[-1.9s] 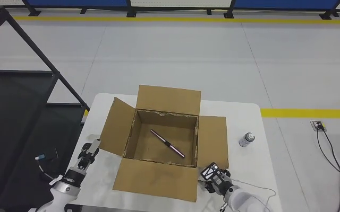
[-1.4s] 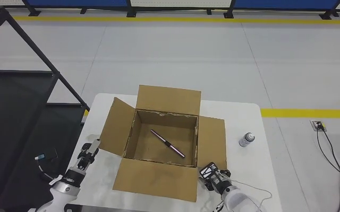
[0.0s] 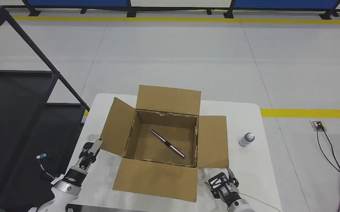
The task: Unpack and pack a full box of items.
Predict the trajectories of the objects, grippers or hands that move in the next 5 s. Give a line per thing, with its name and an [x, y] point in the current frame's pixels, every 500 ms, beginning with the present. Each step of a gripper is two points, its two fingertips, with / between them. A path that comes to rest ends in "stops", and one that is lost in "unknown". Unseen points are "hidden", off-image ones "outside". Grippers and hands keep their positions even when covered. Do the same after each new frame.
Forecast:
robot's left gripper: [93, 144]/[100, 140] [92, 145]/[99, 140] [93, 145]/[101, 140] [90, 143]/[98, 137] [86, 133]/[94, 123] [90, 126]/[101, 118] [89, 127]/[101, 119] [94, 130]/[107, 121] [96, 124]/[107, 116] [97, 122]/[110, 112] [96, 122]/[109, 111]
robot's right gripper: [204, 184]/[230, 168] [201, 178]/[228, 165] [211, 173]/[240, 165] [214, 168]/[241, 155] [222, 161]/[247, 141] [225, 156]/[250, 139] [232, 154]/[250, 136] [228, 167]/[245, 144] [219, 178]/[236, 152] [206, 179]/[224, 154] [201, 173]/[219, 152]

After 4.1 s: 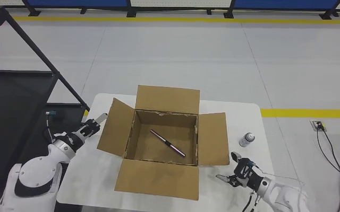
small clear bottle with white cap: hidden hidden hidden hidden hidden hidden hidden [219, 130] [185, 130] hidden hidden
robot's left gripper: [95, 123]/[107, 114] [97, 122]/[110, 112] [96, 122]/[109, 111] [95, 122]/[108, 113] [95, 123]/[109, 113] [98, 122]/[111, 113] [92, 121]/[102, 113] [78, 122]/[84, 112] stops
robot's right gripper: [216, 178]/[233, 152] [205, 177]/[223, 153] [201, 172]/[217, 152] [202, 167]/[214, 153] [212, 161]/[217, 156] [236, 167]/[243, 163] [266, 157]/[275, 152] [225, 138]/[232, 129] [183, 135]/[186, 126] [175, 138]/[177, 128] [173, 136]/[174, 127]

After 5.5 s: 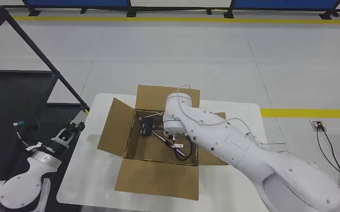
robot's left gripper: [78, 122]/[84, 112] [78, 122]/[84, 112] [78, 122]/[84, 112] [78, 122]/[84, 112] [78, 122]/[84, 112] [78, 122]/[84, 112] [78, 122]/[84, 112] [80, 124]/[89, 116] [76, 125]/[90, 120] [80, 125]/[97, 121] [83, 125]/[99, 122]
robot's right gripper: [171, 135]/[171, 126] [171, 141]/[172, 133] [177, 145]/[179, 137] [179, 149]/[182, 136] [177, 148]/[181, 134] [164, 144]/[167, 128] [152, 140]/[158, 116] [146, 137]/[153, 108] [136, 135]/[143, 105] [128, 133]/[135, 101] [125, 138]/[134, 101]

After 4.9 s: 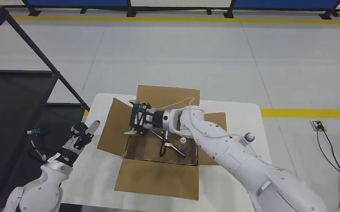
small spray can: [246, 140] [246, 140] [246, 140] [246, 140] [246, 140] [247, 136] [249, 126] [201, 110] [167, 121] [163, 126] [164, 128]
robot's left gripper: [83, 125]/[99, 122] [83, 124]/[99, 121] [88, 122]/[104, 120] [90, 121]/[108, 119] [91, 121]/[109, 119] [91, 122]/[107, 120] [90, 124]/[106, 121] [85, 126]/[100, 122] [83, 126]/[97, 122] stops
robot's right gripper: [124, 136]/[132, 100] [155, 139]/[180, 105] [228, 134]/[266, 126] [239, 137]/[270, 136] [237, 138]/[265, 137] [240, 136]/[254, 136] [245, 123]/[255, 122] [200, 107]/[211, 99] [157, 127]/[162, 117] [161, 129]/[166, 122] [161, 131]/[166, 124]

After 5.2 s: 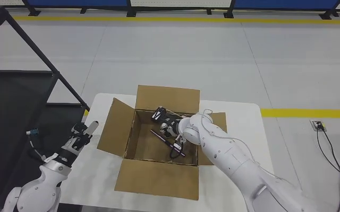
robot's left gripper: [83, 126]/[97, 122] [83, 126]/[97, 122] [84, 126]/[98, 123] [84, 127]/[99, 124] [84, 127]/[99, 122] [105, 128]/[121, 128] [120, 130]/[135, 135] [129, 131]/[145, 140] [136, 133]/[154, 141] [140, 134]/[157, 142] [142, 136]/[159, 142]
robot's right gripper: [161, 131]/[166, 124] [159, 133]/[168, 121] [151, 136]/[167, 114] [150, 142]/[168, 114] [146, 140]/[163, 113] [162, 130]/[176, 106] [194, 122]/[200, 105] [221, 105]/[219, 106] [232, 115]/[232, 129] [227, 116]/[222, 130] [201, 117]/[195, 127]

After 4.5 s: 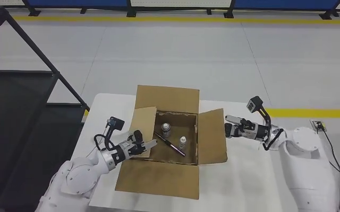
cardboard box: [168, 142] [163, 142] [161, 142] [161, 142] [161, 142] [161, 142] [161, 142] [161, 142] [162, 140] [163, 133] [163, 131]
robot's left gripper: [140, 134]/[157, 142] [142, 136]/[159, 142] [139, 136]/[156, 139] [141, 136]/[158, 137] [141, 137]/[159, 138] [132, 129]/[146, 132] [110, 152]/[114, 159] [116, 178]/[115, 187] [125, 174]/[123, 182] [121, 158]/[119, 164] [118, 145]/[122, 147]
robot's right gripper: [227, 116]/[222, 130] [201, 117]/[195, 127] [181, 123]/[181, 129] [170, 133]/[175, 135] [168, 138]/[175, 138] [170, 131]/[174, 131] [173, 118]/[176, 118] [182, 100]/[183, 103] [196, 85]/[204, 93] [196, 91]/[201, 103] [199, 89]/[198, 101]

